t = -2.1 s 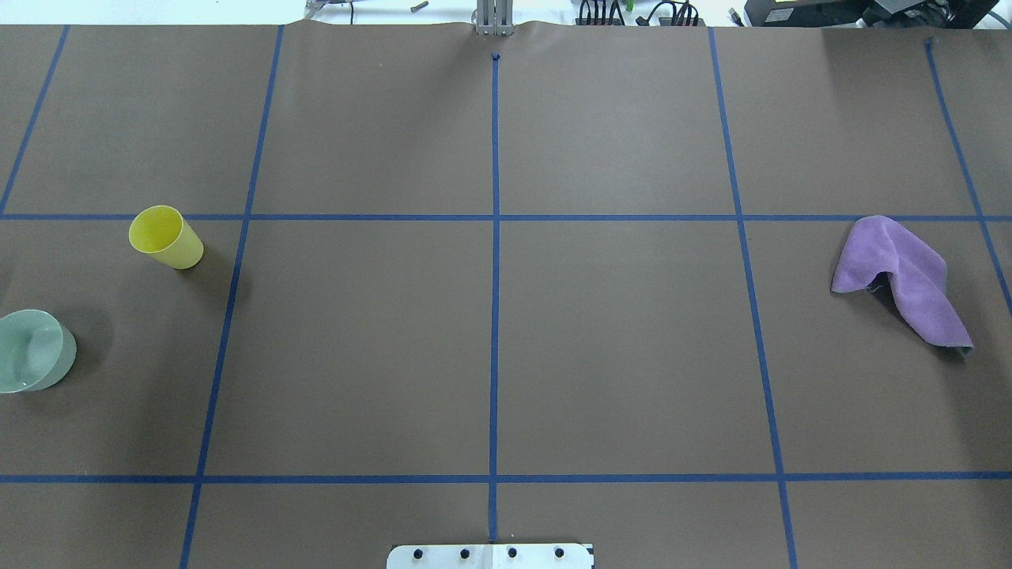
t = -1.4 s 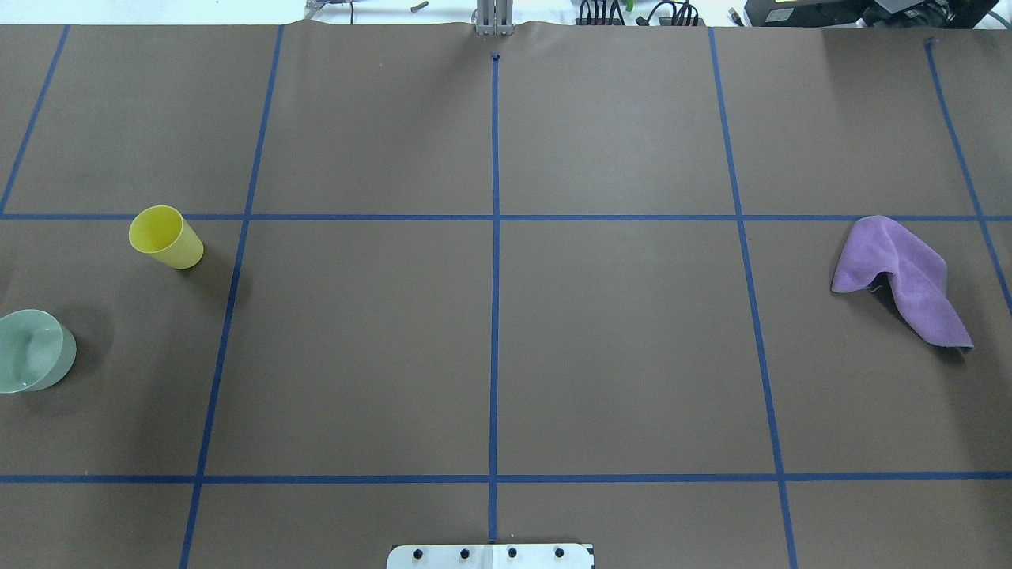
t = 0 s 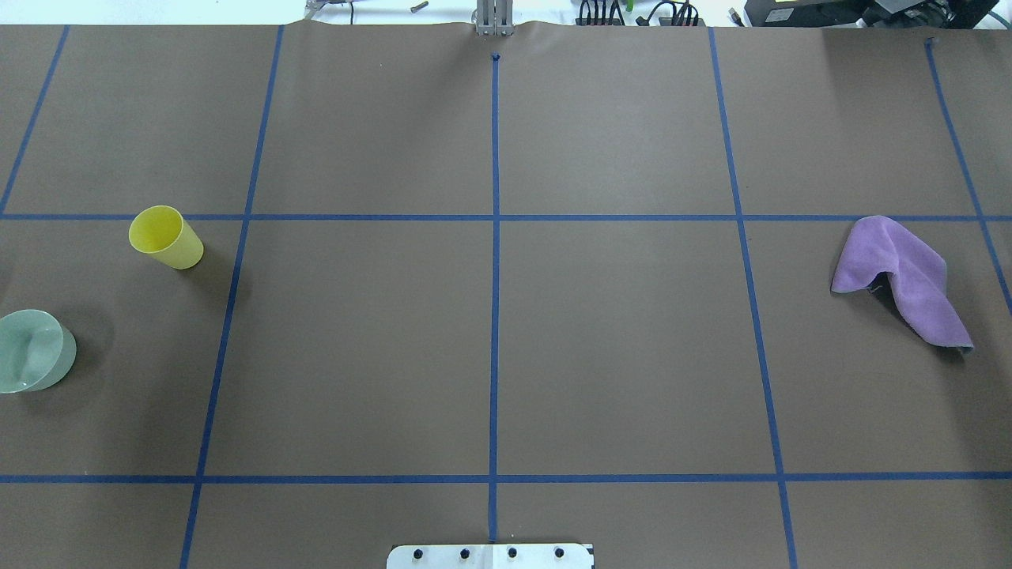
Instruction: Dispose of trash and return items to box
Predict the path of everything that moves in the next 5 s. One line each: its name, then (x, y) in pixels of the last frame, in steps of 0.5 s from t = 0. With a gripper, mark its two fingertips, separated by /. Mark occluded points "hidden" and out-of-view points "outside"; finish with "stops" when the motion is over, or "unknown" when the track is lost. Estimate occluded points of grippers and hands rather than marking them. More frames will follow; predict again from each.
pale green bowl: (30, 351) (30, 351) (30, 351) (30, 351) (30, 351) (34, 352) (38, 354) (35, 347) (13, 317) hidden hidden
left gripper: outside outside outside (26, 301)/(0, 311) (23, 321)/(0, 334) (19, 337)/(2, 347) (15, 350)/(5, 357) (13, 360)/(6, 365) outside outside outside

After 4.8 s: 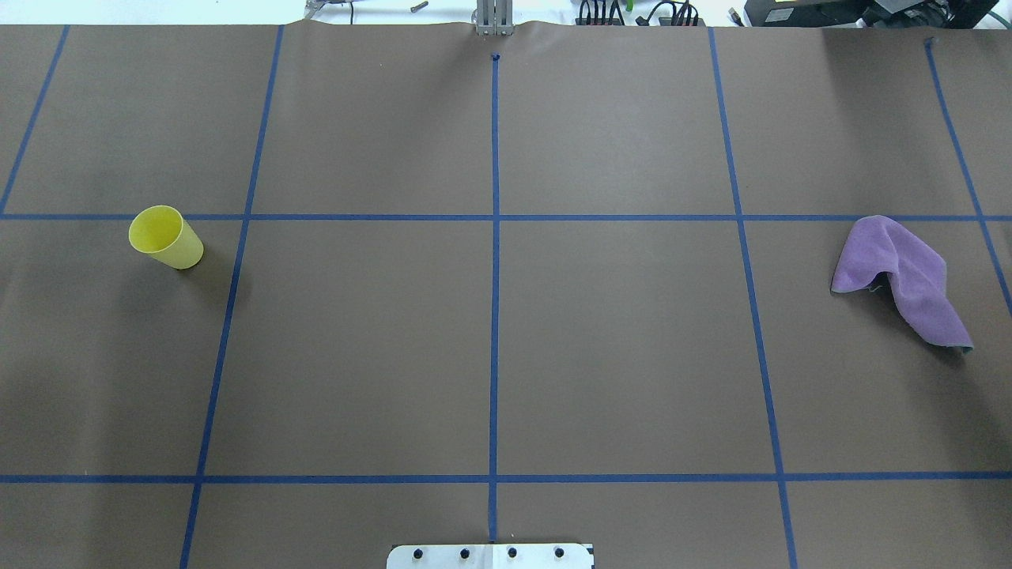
purple cloth: (903, 278) (903, 278) (903, 278) (903, 278) (903, 278) (903, 278) (903, 278) (903, 279) (903, 278) (929, 247) (970, 206)
right gripper: outside (980, 220)/(1010, 221) (968, 223)/(1010, 223) (965, 221)/(1010, 221) (942, 223)/(1006, 224) (884, 234)/(953, 236) (861, 253)/(924, 251) (870, 263)/(903, 264) (883, 266)/(890, 269) outside outside

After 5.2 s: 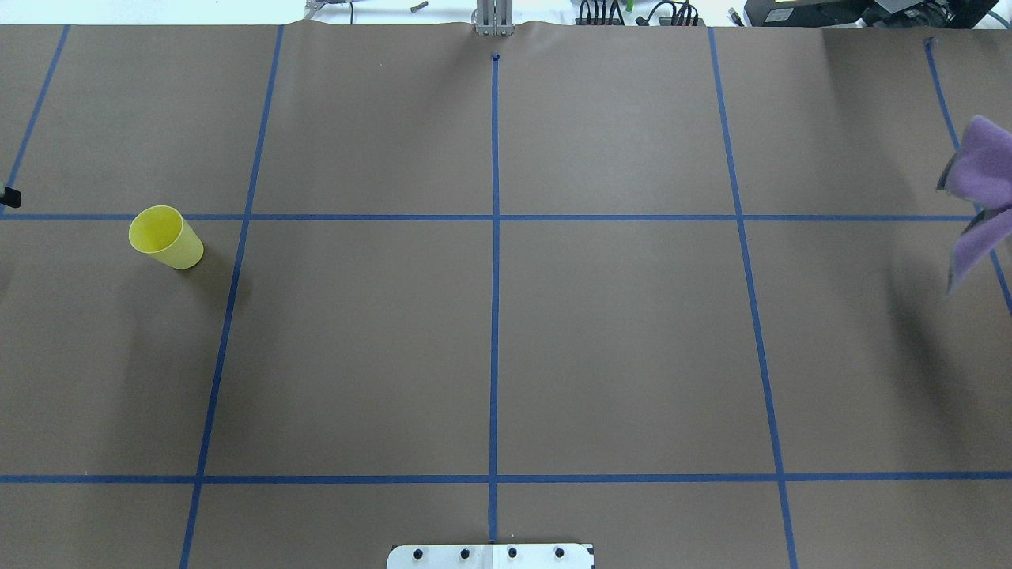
yellow cup: (166, 237) (166, 237) (166, 237) (166, 237) (169, 235) (181, 229) (105, 171) hidden hidden hidden hidden
left gripper: (21, 199)/(0, 210) (113, 191)/(52, 206) (152, 205)/(97, 219) (162, 222)/(115, 233) (152, 232)/(148, 236) (161, 231)/(156, 236) (83, 170)/(77, 176) outside outside outside outside

